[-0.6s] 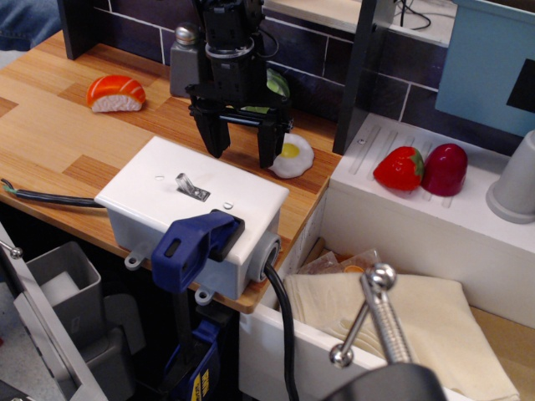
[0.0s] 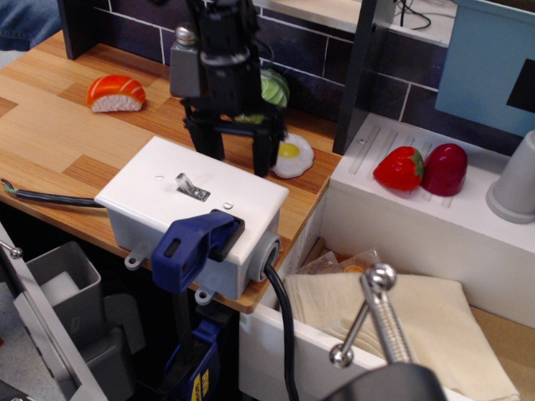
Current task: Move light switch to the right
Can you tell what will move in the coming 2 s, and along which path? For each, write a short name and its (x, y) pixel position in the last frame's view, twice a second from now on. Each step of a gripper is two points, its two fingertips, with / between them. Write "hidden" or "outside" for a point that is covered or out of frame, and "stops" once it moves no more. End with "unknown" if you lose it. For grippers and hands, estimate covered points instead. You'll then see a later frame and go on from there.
black robot gripper: (212, 165)/(261, 175) (182, 128)/(232, 134) (159, 148)/(208, 159) (163, 166)/(214, 179) (168, 184)/(221, 198)

